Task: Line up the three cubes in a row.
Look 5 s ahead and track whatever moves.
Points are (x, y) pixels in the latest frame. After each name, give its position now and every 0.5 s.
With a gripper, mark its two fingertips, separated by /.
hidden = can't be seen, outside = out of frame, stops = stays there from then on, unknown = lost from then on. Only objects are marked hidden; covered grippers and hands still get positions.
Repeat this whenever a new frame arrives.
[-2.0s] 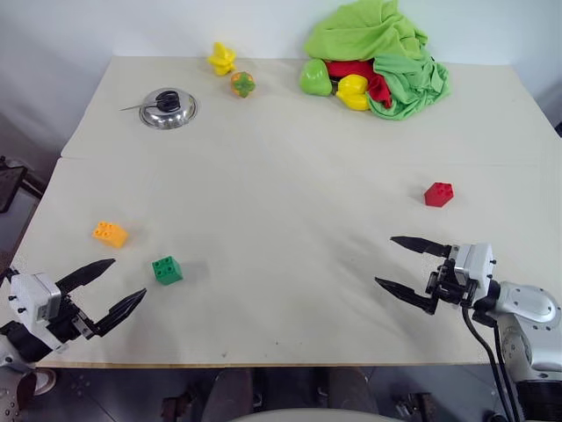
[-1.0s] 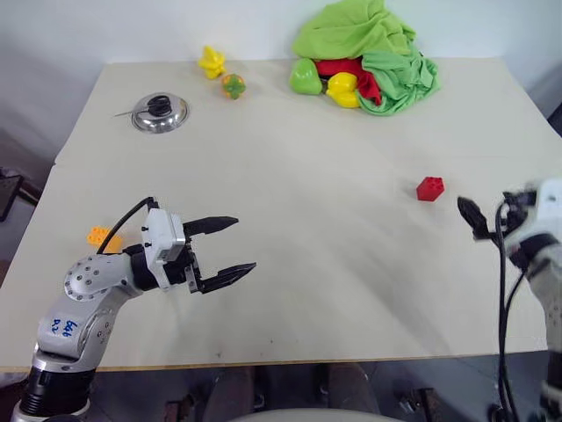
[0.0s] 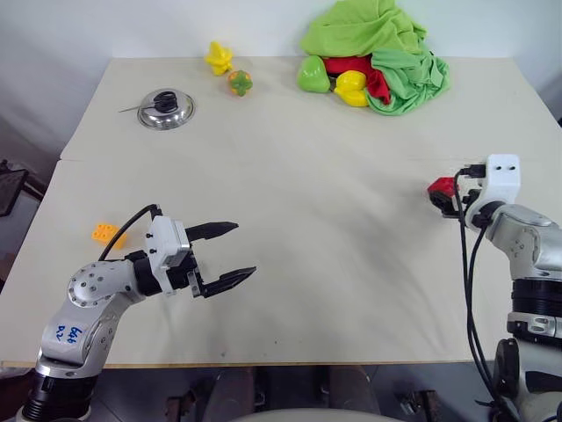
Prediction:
red cube block: (442, 189) (459, 185) (462, 181) (458, 180) (450, 180) (451, 181) (451, 183) (451, 185) (421, 192) (388, 212) (376, 220)
left gripper: (239, 225)/(256, 268) (237, 223)/(255, 265) (239, 218)/(256, 261) (248, 214)/(264, 258) (250, 215)/(267, 258) (252, 215)/(268, 258) (254, 214)/(270, 258) (257, 214)/(271, 258) (254, 217)/(268, 261) (215, 233)/(235, 272) (127, 263)/(158, 291)
right gripper: (470, 191)/(430, 193) (471, 189)/(432, 190) (476, 169)/(434, 172) (476, 165)/(458, 178) (460, 171)/(442, 190) (460, 171)/(435, 191) (467, 171)/(437, 186) (473, 171)/(439, 181) (430, 181)/(410, 197) (387, 203)/(378, 231) (372, 216)/(369, 256)

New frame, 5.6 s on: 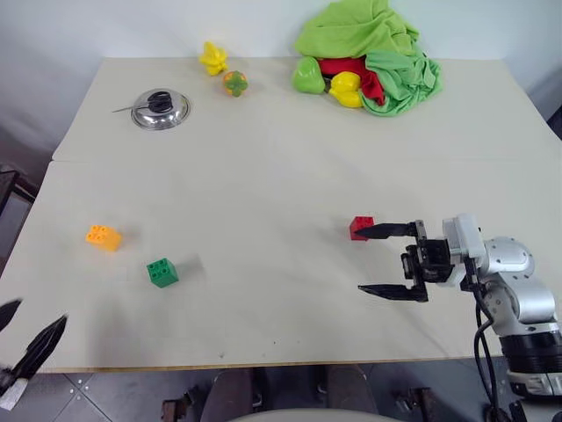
green cube block: (162, 273) (164, 272) (163, 273) (163, 273) (213, 255) (264, 237) (303, 223) stops
left gripper: (21, 299)/(67, 315) (54, 300)/(92, 316) (118, 274)/(144, 297) (173, 259)/(183, 282) (221, 242)/(229, 265) (268, 224)/(275, 248) (288, 210)/(296, 235) (196, 209)/(218, 241) (75, 262)/(119, 277) (28, 286)/(79, 283) (83, 232)/(118, 236)
right gripper: (354, 232)/(357, 287) (353, 234)/(355, 288) (355, 234)/(355, 287) (361, 236)/(357, 288) (392, 239)/(381, 287) (422, 242)/(404, 285) (438, 240)/(416, 282) (395, 225)/(382, 273) (369, 221)/(361, 271) (363, 225)/(356, 274) (365, 228)/(355, 277)

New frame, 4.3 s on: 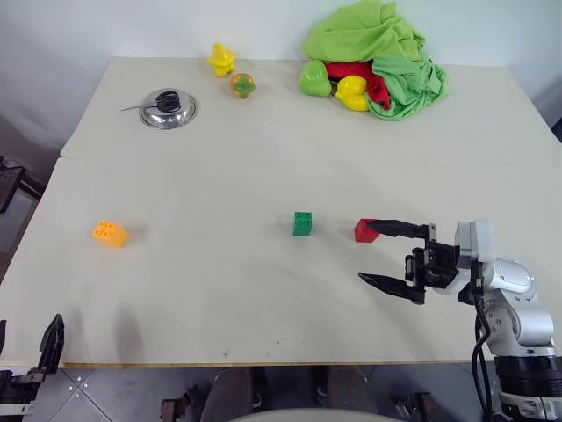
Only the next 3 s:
orange cube block: (110, 233) (104, 238) (125, 233) (189, 229) (253, 224) stops
left gripper: (4, 320)/(59, 314) (64, 234)/(109, 237) (112, 229)/(133, 233) (181, 220)/(194, 232) (251, 211)/(255, 230) (233, 199)/(234, 234) (163, 212)/(178, 245)
right gripper: (364, 222)/(357, 273) (362, 228)/(354, 276) (369, 229)/(357, 278) (404, 232)/(385, 276) (440, 234)/(413, 273) (438, 235)/(415, 275) (442, 224)/(422, 266)

